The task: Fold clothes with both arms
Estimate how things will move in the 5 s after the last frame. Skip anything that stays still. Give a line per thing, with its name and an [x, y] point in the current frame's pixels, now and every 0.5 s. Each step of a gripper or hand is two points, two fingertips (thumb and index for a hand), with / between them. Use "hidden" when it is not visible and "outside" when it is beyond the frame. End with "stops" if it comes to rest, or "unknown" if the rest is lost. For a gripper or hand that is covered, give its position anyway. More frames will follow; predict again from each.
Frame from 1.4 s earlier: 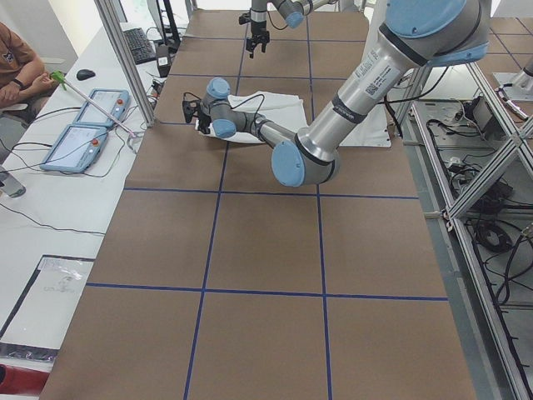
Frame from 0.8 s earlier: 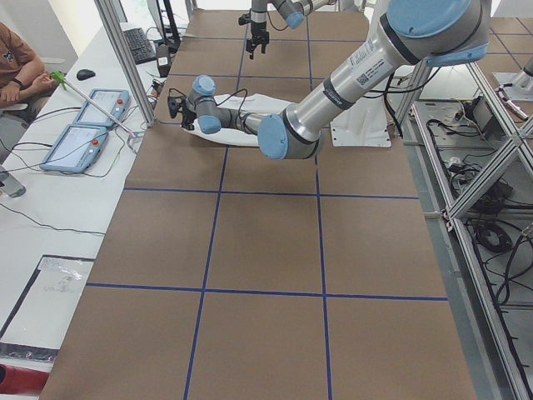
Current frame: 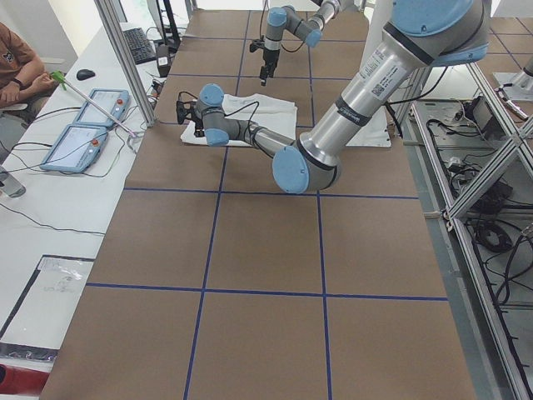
robot's left gripper: [197, 135]/[196, 123] [205, 141]/[204, 128] [207, 143]/[206, 129] [207, 143]/[206, 129] [207, 143]/[206, 128] [208, 139]/[207, 124] [210, 134]/[209, 118] [211, 130]/[210, 114] stops
robot's right gripper: [265, 87]/[272, 80] [283, 103]/[284, 92] [288, 112]/[287, 99] [290, 112]/[288, 98] [291, 112]/[288, 98] [289, 109]/[286, 95] [288, 95]/[284, 81] [278, 89]/[276, 75] [248, 92]/[247, 78] [222, 95]/[223, 82] [212, 98]/[213, 85]

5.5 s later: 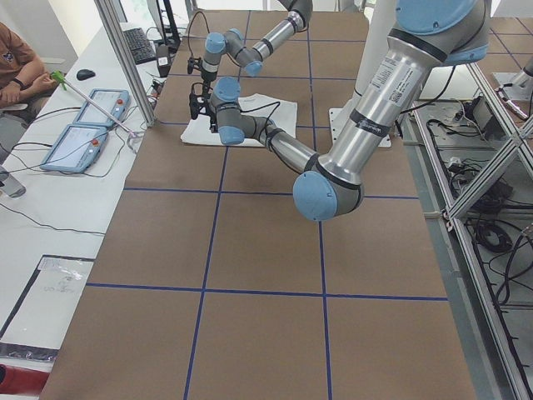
robot's left gripper: [212, 129]/[210, 113] [212, 128]/[210, 112] [212, 128]/[211, 111] [212, 127]/[211, 111] [213, 128]/[212, 111] [216, 131]/[214, 115] [219, 138]/[217, 121] stops
robot's right gripper: [205, 100]/[207, 88] [201, 97]/[203, 85] [197, 85]/[199, 72] [202, 79]/[206, 69] [229, 79]/[239, 73] [263, 87]/[276, 84] [281, 100]/[295, 97] [283, 102]/[296, 99] stops

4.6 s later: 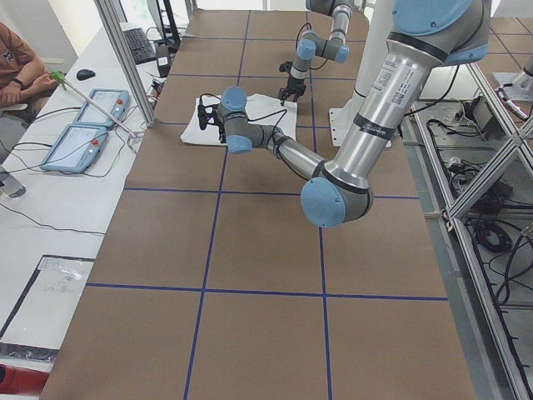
white shirt: [242, 120] [242, 120] [242, 120] [242, 120] [242, 120] [242, 120] [243, 120] [245, 121] [249, 122] [254, 123] [257, 123]
robot's left gripper: [221, 139]/[219, 122] [221, 139]/[219, 121] [222, 139]/[220, 121] [238, 135]/[234, 119] [278, 135]/[272, 120] [292, 143]/[286, 129] [298, 144]/[292, 133] [296, 141]/[294, 137] [306, 133]/[305, 133] [318, 124]/[318, 123] [298, 110]/[297, 110]
robot's right gripper: [282, 105]/[295, 102] [284, 106]/[293, 104] [287, 104]/[289, 103] [288, 101]/[289, 100] [288, 100]/[289, 99] [288, 100]/[289, 99] [288, 100]/[289, 99] [288, 100]/[289, 99] [290, 99]/[291, 98] [299, 97]/[300, 97] [285, 83]/[286, 83]

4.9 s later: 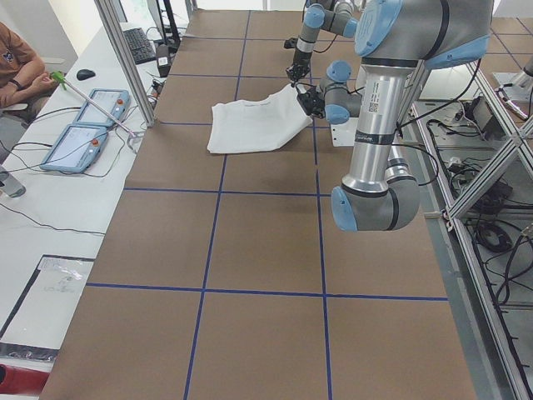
white shirt: [258, 123] [251, 124] [243, 125] [237, 126] stops
robot's left gripper: [304, 112]/[304, 112] [266, 112]/[266, 112] [237, 125]/[237, 125] [209, 144]/[208, 139] [203, 151]/[201, 133] [203, 161]/[208, 142] [196, 187]/[209, 169] [190, 222]/[208, 203] [194, 258]/[212, 236] [197, 266]/[214, 242] [220, 254]/[233, 229]
robot's right gripper: [290, 85]/[291, 85] [261, 81]/[262, 81] [233, 90]/[234, 90] [214, 96]/[217, 94] [199, 79]/[207, 72] [209, 58]/[215, 50] [229, 34]/[231, 26] [245, 24]/[247, 16] [256, 16]/[257, 9] stops

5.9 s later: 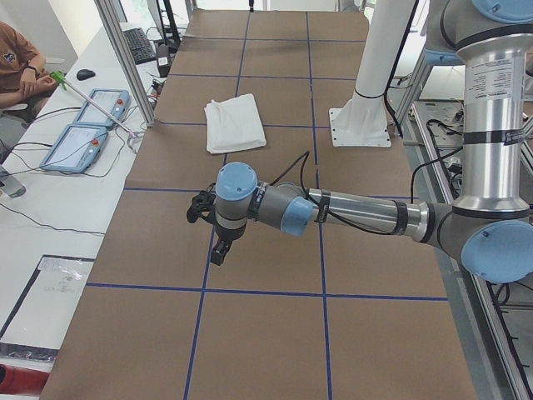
hand on the left: [21, 86]/[24, 96] [39, 70]/[43, 79] [55, 72]/[59, 78] [58, 73]/[62, 79] stops
robot's left gripper: [219, 261]/[233, 235] [214, 257]/[230, 233] [213, 254]/[229, 230] [212, 252]/[228, 228] [210, 251]/[227, 227] [210, 251]/[226, 227] [209, 248]/[225, 224] [208, 246]/[225, 223] stops

